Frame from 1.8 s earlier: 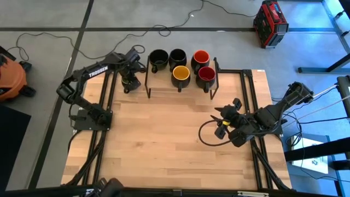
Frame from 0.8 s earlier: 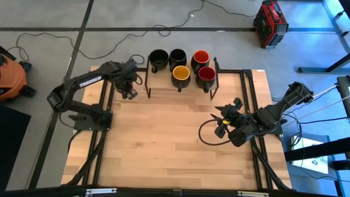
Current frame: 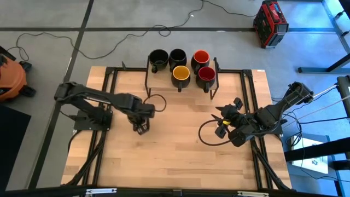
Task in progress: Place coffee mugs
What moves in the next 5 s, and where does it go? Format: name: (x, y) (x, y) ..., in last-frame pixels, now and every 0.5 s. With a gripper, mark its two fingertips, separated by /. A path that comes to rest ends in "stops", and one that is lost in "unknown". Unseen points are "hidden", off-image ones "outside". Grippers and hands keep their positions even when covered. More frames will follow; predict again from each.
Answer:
black mug with green interior: (141, 121) (159, 123) stops
robot's left gripper: (141, 123)/(141, 123) (158, 126)/(158, 126) (161, 129)/(162, 131) (159, 119)/(160, 122) (158, 112)/(158, 116) (155, 111)/(157, 116) (154, 112)/(156, 116) (152, 113)/(154, 119) (142, 122)/(143, 130) (147, 132)/(149, 140) (152, 131)/(156, 137)

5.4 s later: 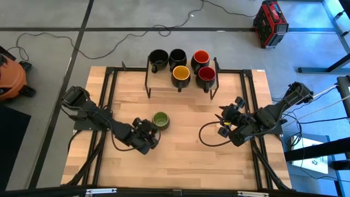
black mug with green interior: (161, 122) (163, 124) (166, 104) (160, 89) (158, 81) (160, 77) stops
robot's left gripper: (154, 127)/(157, 132) (158, 130)/(159, 132) (162, 113)/(164, 115) (157, 98)/(159, 100) (156, 90)/(159, 91) (159, 86)/(161, 87) (160, 82)/(162, 83) (162, 84)/(164, 84) (162, 85)/(164, 86) (160, 84)/(165, 86) (160, 82)/(165, 85)

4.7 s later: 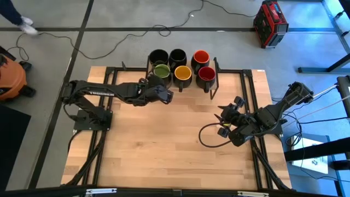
robot's left gripper: (161, 83)/(166, 86) (160, 82)/(165, 85) (162, 84)/(166, 89) (159, 105)/(159, 106) (144, 101)/(144, 101) (138, 97)/(138, 97) (135, 101)/(135, 102) (130, 103)/(130, 103) (129, 105)/(129, 105) stops
robot's right gripper: (214, 114)/(218, 107) (214, 114)/(218, 108) (214, 115)/(218, 108) (202, 124)/(203, 118) (201, 111)/(201, 110) (211, 106)/(211, 105) (214, 109)/(214, 108) (217, 111)/(217, 110) (220, 112)/(220, 111) stops

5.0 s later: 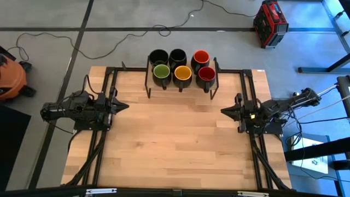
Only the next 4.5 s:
robot's left gripper: (129, 106)/(129, 107) (133, 108)/(133, 108) (137, 111)/(137, 111) stops
robot's right gripper: (221, 112)/(221, 111) (218, 115)/(218, 114) (223, 122)/(223, 121) (220, 114)/(220, 113) (219, 111)/(219, 110) stops

